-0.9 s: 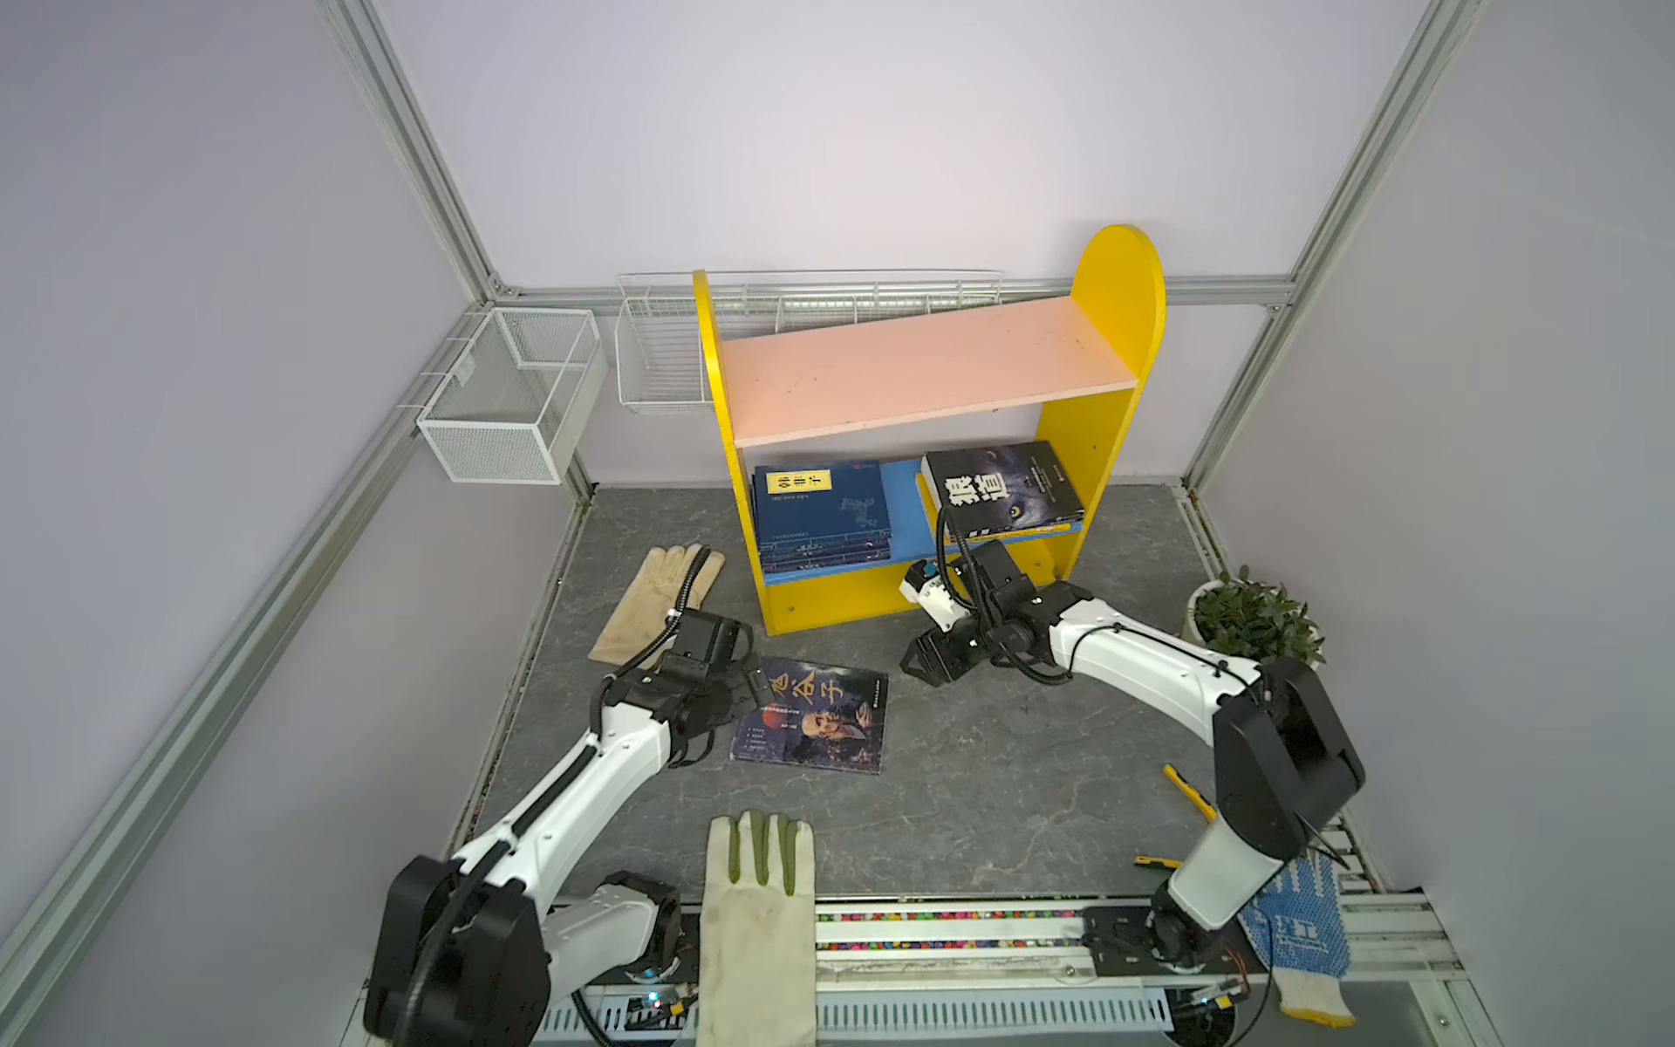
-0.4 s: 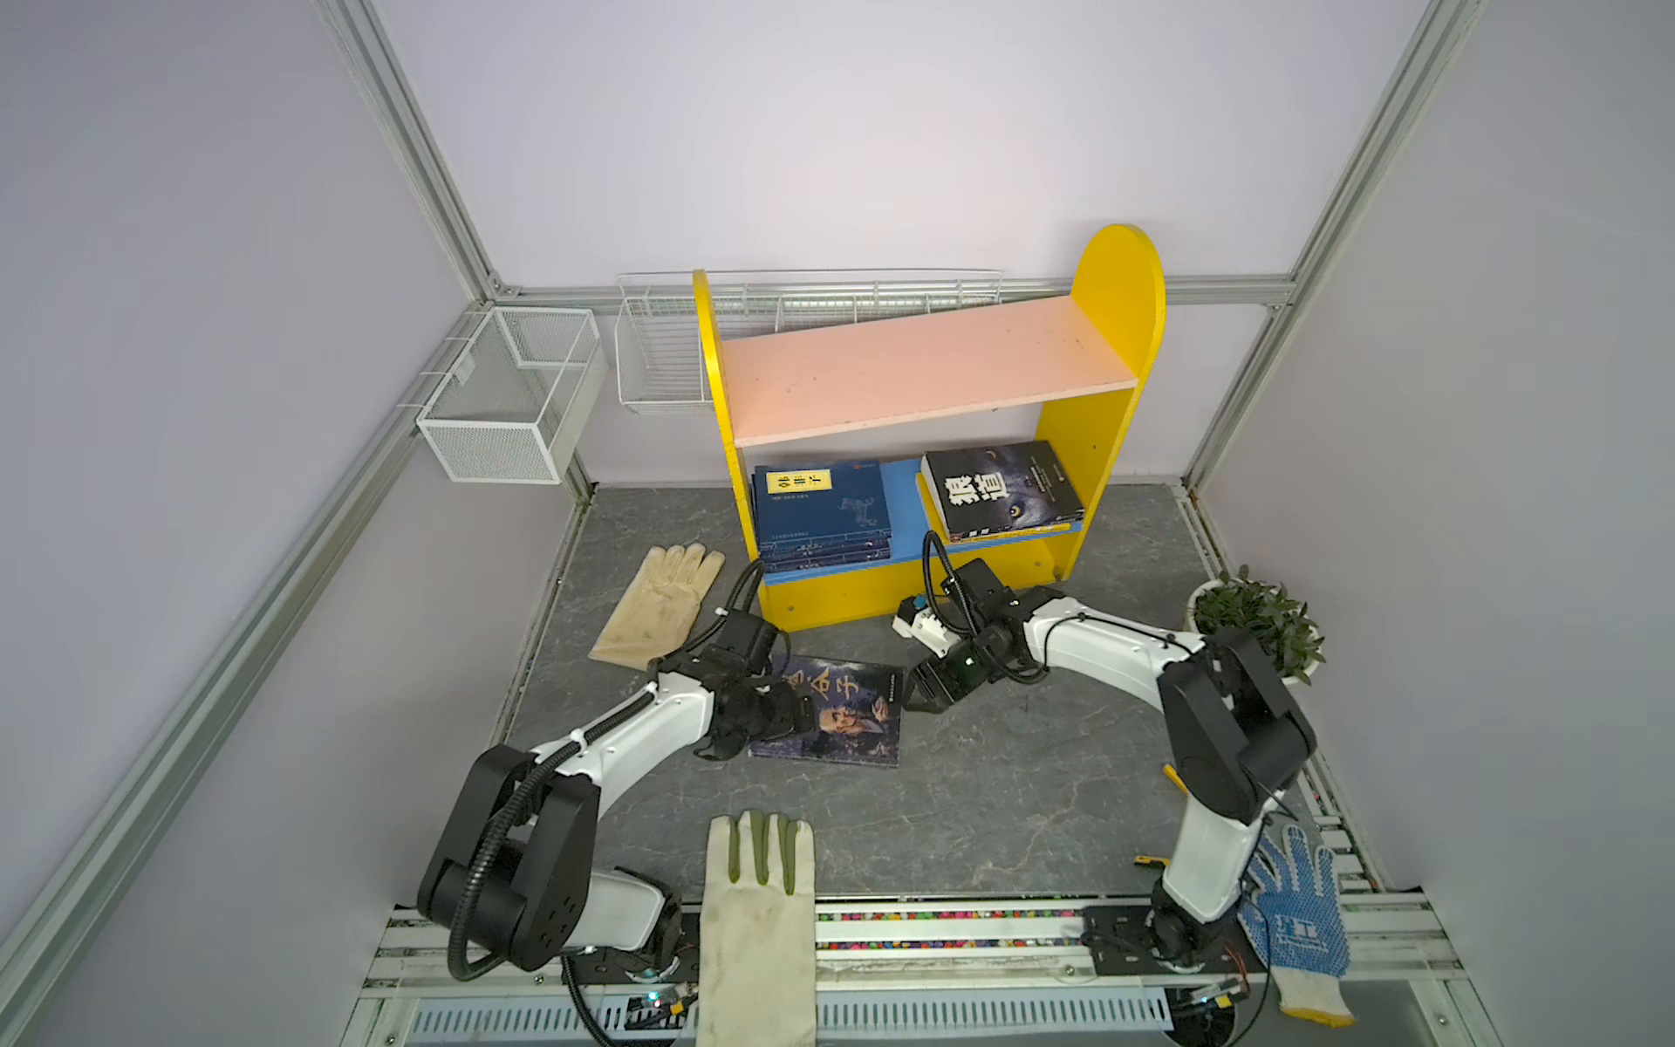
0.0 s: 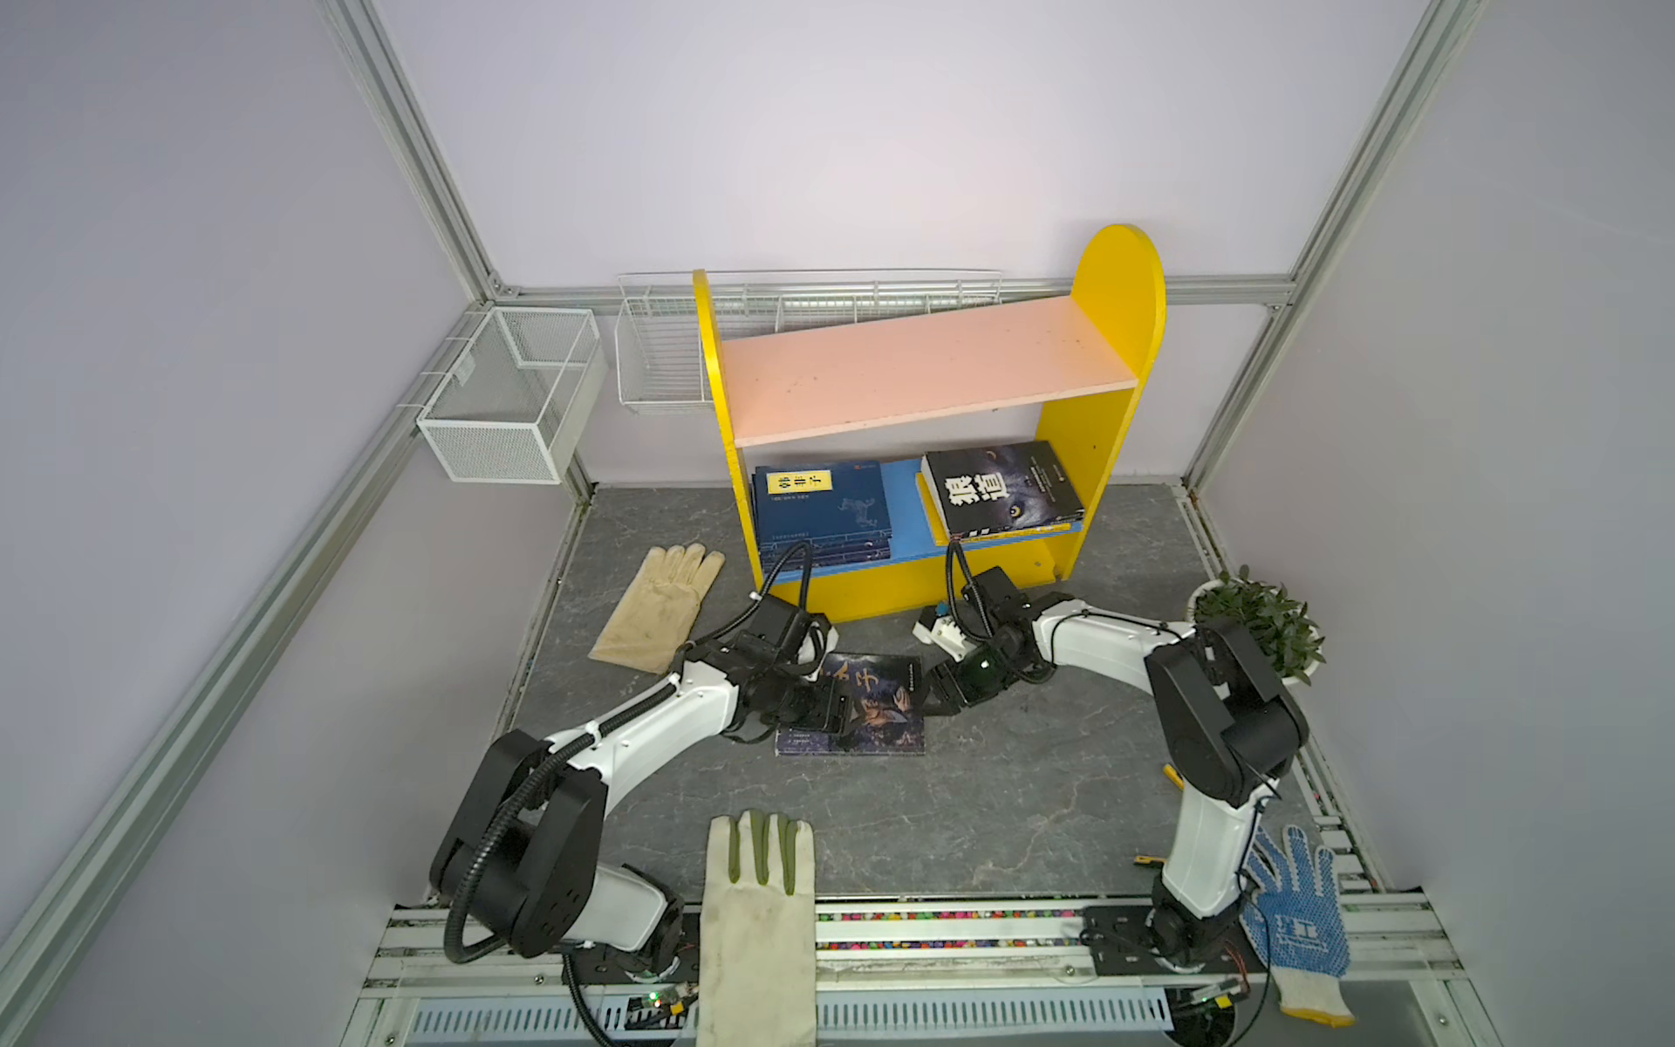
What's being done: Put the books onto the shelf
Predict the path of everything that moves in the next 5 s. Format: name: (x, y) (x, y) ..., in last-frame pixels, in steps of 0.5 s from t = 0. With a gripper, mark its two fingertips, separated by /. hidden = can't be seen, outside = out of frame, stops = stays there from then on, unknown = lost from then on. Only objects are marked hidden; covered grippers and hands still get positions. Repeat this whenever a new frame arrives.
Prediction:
dark purple book with portrait cover: (851, 704) (851, 704) (872, 700) (908, 693) (918, 686) (914, 673) (949, 609) (960, 562) (961, 536) (974, 513) (982, 490)
robot's left gripper: (817, 715)/(862, 718) (775, 685)/(838, 687) (810, 715)/(850, 715) (845, 709)/(863, 711) (850, 713)/(859, 713) (848, 715)/(858, 716) (842, 642)/(886, 646) (868, 614)/(901, 608) (899, 607)/(909, 606) (930, 584)/(933, 585) (946, 548)/(951, 548)
robot's right gripper: (918, 712)/(943, 702) (956, 678)/(986, 675) (931, 715)/(955, 707) (959, 691)/(986, 690) (960, 675)/(979, 675) (939, 657)/(944, 656) (995, 609)/(999, 608) (1019, 565)/(1020, 565) (1010, 542)/(1010, 542) (1028, 527)/(1047, 527) (1142, 526)/(1187, 543)

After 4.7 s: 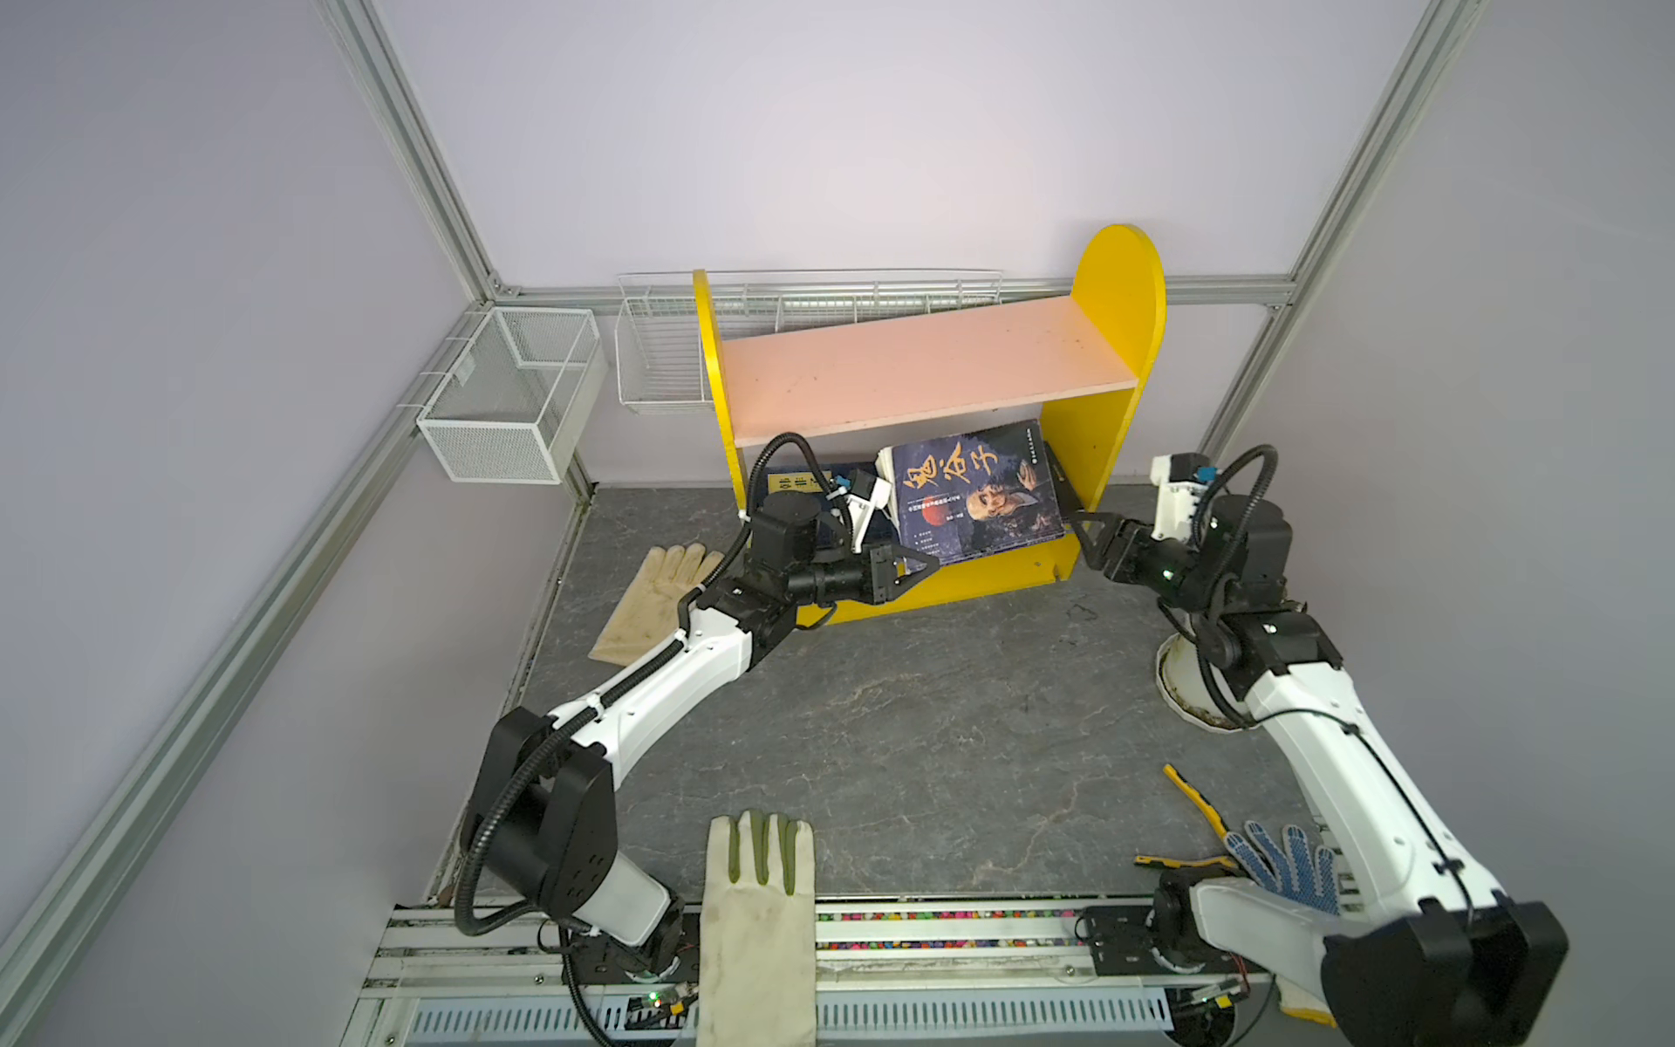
dark purple book with portrait cover: (974, 497) (988, 486) stops
robot's left gripper: (931, 564)/(935, 564) (962, 540)/(967, 540) (982, 524)/(986, 523) (950, 516)/(1006, 502) (923, 515)/(984, 507) (903, 523)/(967, 531) (699, 569)/(764, 533) (623, 631)/(683, 578) (611, 636)/(672, 586) (575, 638)/(637, 600) (607, 632)/(668, 612)
robot's right gripper: (1075, 517)/(1109, 523) (1138, 536)/(1183, 552) (1116, 542)/(1158, 554) (1098, 548)/(1137, 557) (1030, 566)/(1050, 566) (979, 550)/(989, 551) (967, 535)/(978, 537) (962, 536)/(972, 537) (975, 540)/(988, 541) (1098, 583)/(1152, 590) (1112, 633)/(1163, 638)

